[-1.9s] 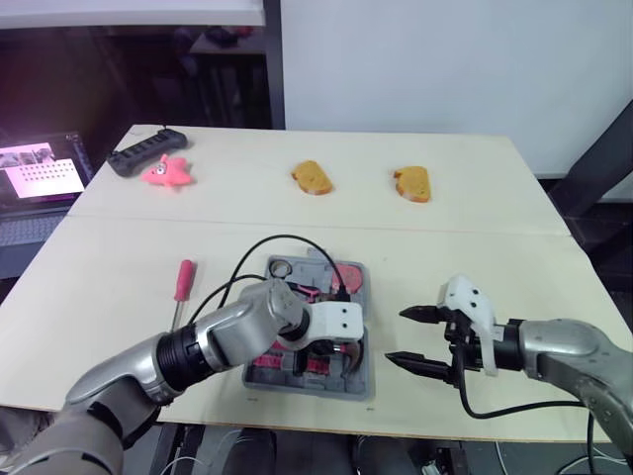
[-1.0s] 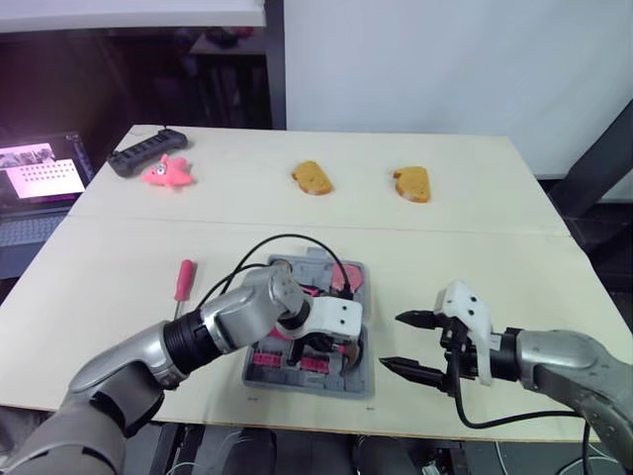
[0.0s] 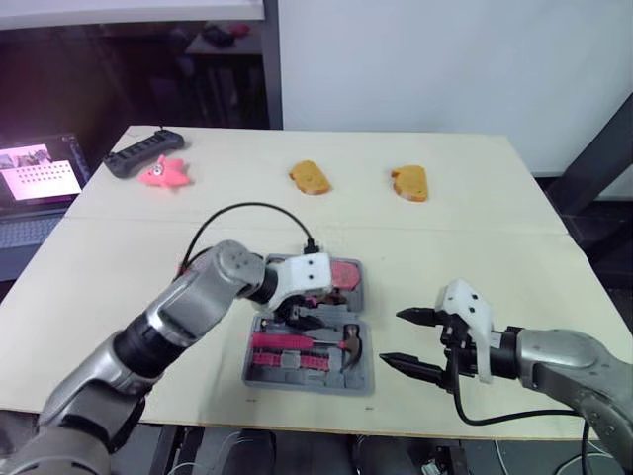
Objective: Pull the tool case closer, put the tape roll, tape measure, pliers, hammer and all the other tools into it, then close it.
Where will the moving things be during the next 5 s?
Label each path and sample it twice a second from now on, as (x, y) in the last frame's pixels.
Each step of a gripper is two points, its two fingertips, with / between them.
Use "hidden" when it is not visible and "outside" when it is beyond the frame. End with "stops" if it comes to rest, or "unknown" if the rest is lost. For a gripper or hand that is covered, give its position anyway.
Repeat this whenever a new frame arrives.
left gripper: (324, 327)/(325, 323) (327, 333)/(327, 330) (316, 339)/(316, 335) (314, 343)/(314, 339) (316, 343)/(316, 339) (317, 341)/(317, 337) (315, 330)/(315, 326) (266, 317)/(260, 310) (111, 337)/(81, 318) (143, 329)/(116, 299) (251, 318)/(239, 288)
right gripper: (379, 355)/(396, 314) (376, 353)/(395, 314) (376, 355)/(396, 316) (376, 356)/(396, 316) (376, 358)/(396, 318) (375, 361)/(396, 321) (375, 359)/(396, 319) (393, 352)/(414, 313) (458, 345)/(483, 311) (462, 337)/(485, 303) (434, 332)/(454, 295)

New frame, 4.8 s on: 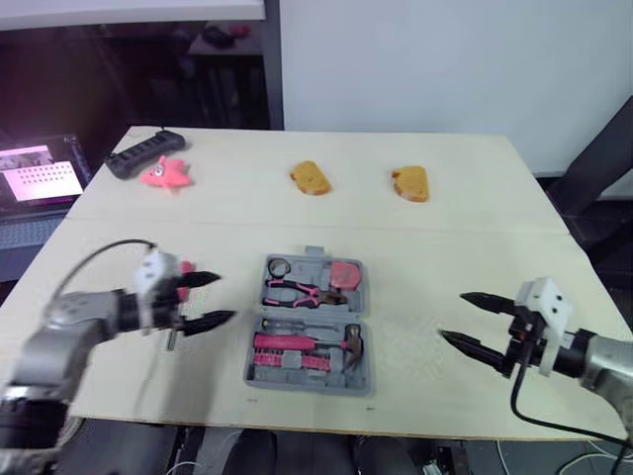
pink-handled hammer: (309, 343) (308, 344) (307, 344) (304, 346) (302, 350) (300, 353) (300, 352) (302, 351) (302, 346) stops
pink-handled screwdriver: (179, 301) (178, 302) (176, 303) (174, 307) (175, 315) (175, 320) (170, 316) (169, 309) stops
left gripper: (236, 313)/(222, 276) (273, 326)/(266, 306) (311, 339)/(311, 335) (308, 339)/(308, 335) (305, 341)/(305, 337) (303, 345)/(303, 341) (272, 333)/(272, 330) (130, 330)/(126, 324) (67, 369)/(30, 350) (126, 338)/(89, 326) (152, 330)/(131, 312)
right gripper: (440, 332)/(460, 295) (424, 332)/(445, 296) (408, 333)/(429, 298) (407, 335)/(429, 299) (407, 335)/(429, 300) (405, 334)/(427, 300) (406, 329)/(429, 294) (447, 341)/(472, 309) (513, 375)/(539, 343) (452, 342)/(474, 308) (417, 334)/(436, 297)

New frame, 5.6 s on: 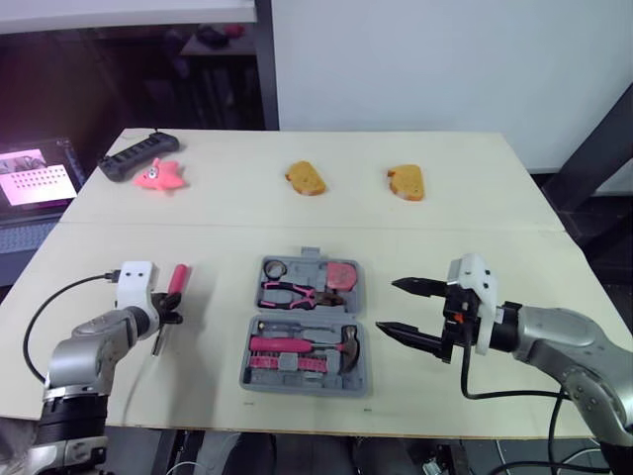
pink-handled screwdriver: (171, 305) (186, 318) (200, 331) (208, 339) (208, 339) (207, 339) (207, 338) (206, 337) (207, 333) (181, 333) (179, 338)
left gripper: (183, 320)/(181, 295) (200, 324)/(187, 309) (217, 329)/(192, 323) (226, 329)/(197, 325) (222, 322)/(202, 308) (219, 315)/(206, 291) (222, 322)/(202, 310) (216, 327)/(201, 319) (217, 322)/(203, 317) (186, 329)/(176, 334) (190, 329)/(173, 343)
right gripper: (375, 324)/(391, 283) (374, 324)/(390, 283) (374, 324)/(390, 284) (373, 323)/(390, 283) (372, 319)/(390, 282) (370, 316)/(391, 280) (369, 316)/(393, 281) (368, 314)/(393, 280) (370, 311)/(394, 278) (360, 316)/(382, 281) (361, 320)/(384, 285)

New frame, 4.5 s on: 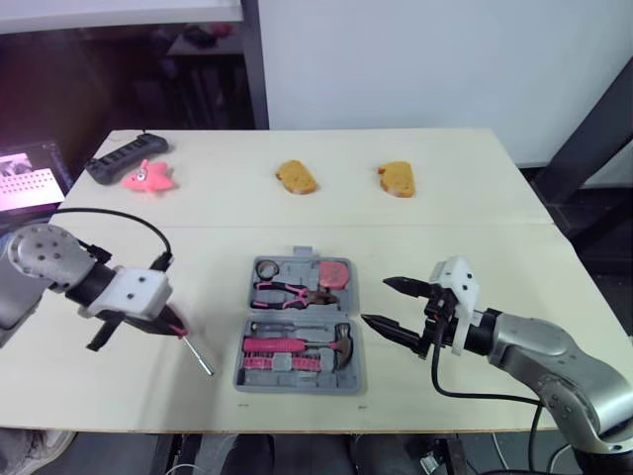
pink-handled screwdriver: (181, 333) (179, 338) (178, 342) (176, 336) (169, 323) (194, 310) (190, 329) (191, 341) (197, 341) (201, 341) (205, 340)
left gripper: (186, 329)/(176, 334) (190, 329)/(173, 343) (195, 329)/(170, 352) (177, 327)/(168, 336) (178, 318)/(170, 332) (203, 305)/(191, 322) (199, 324)/(186, 331) (200, 329)/(177, 332) (207, 320)/(169, 323) (211, 325)/(181, 328) (214, 330)/(193, 332)

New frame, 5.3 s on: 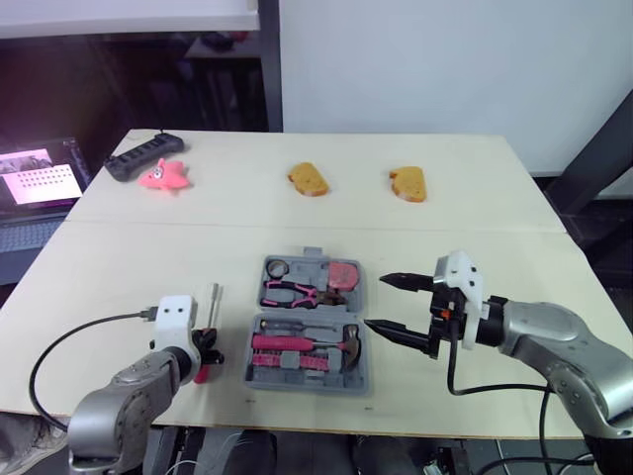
pink-handled screwdriver: (208, 339) (215, 333) (243, 349) (269, 359) (288, 366) (294, 377) (294, 379) (298, 378) stops
left gripper: (217, 333)/(200, 334) (229, 328)/(219, 322) (248, 352)/(245, 339) (270, 367)/(271, 354) (293, 373)/(295, 361) (298, 384)/(299, 371) (297, 389)/(299, 372) (301, 393)/(302, 368) (299, 391)/(300, 364) (288, 372)/(288, 367) (298, 375)/(298, 371)
right gripper: (363, 321)/(379, 278) (365, 324)/(380, 282) (370, 325)/(387, 284) (371, 323)/(390, 283) (370, 330)/(389, 289) (375, 339)/(389, 294) (381, 337)/(391, 291) (379, 337)/(389, 291) stops

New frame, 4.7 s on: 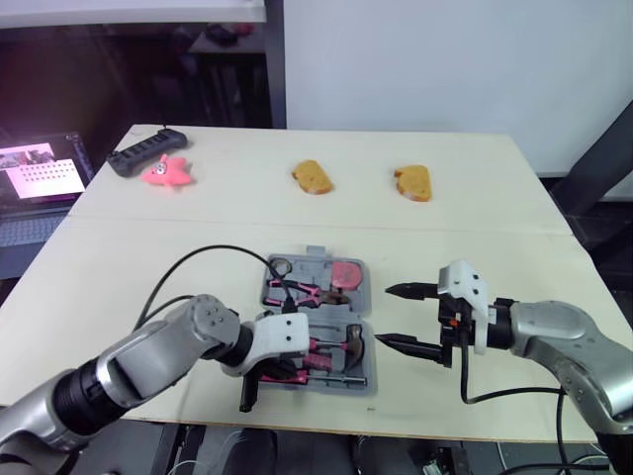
grey tool case: (312, 324) (312, 324) (311, 326) (311, 325) (313, 325) (312, 325) (308, 336) (301, 356) stops
pink-handled hammer: (311, 344) (311, 344) (309, 344) (309, 344) (310, 344) (309, 346) (305, 358) (299, 380) stops
pink-handled screwdriver: (303, 377) (303, 377) (301, 378) (301, 377) (302, 377) (301, 378) (297, 392) (293, 418) stops
left gripper: (297, 375)/(297, 371) (299, 375)/(299, 371) (300, 371)/(300, 367) (249, 326)/(248, 321) (208, 310)/(206, 307) (244, 312)/(242, 309) (261, 324)/(259, 321) (254, 343)/(252, 340) (253, 348)/(251, 345) (248, 347)/(246, 344) (240, 349)/(238, 345)
right gripper: (374, 336)/(385, 290) (375, 336)/(386, 291) (377, 336)/(390, 292) (382, 331)/(397, 289) (390, 322)/(392, 316) (369, 320)/(371, 316) (353, 329)/(355, 326) (350, 347)/(352, 344) (348, 350)/(350, 347) (353, 348)/(355, 345) (364, 347)/(366, 344)

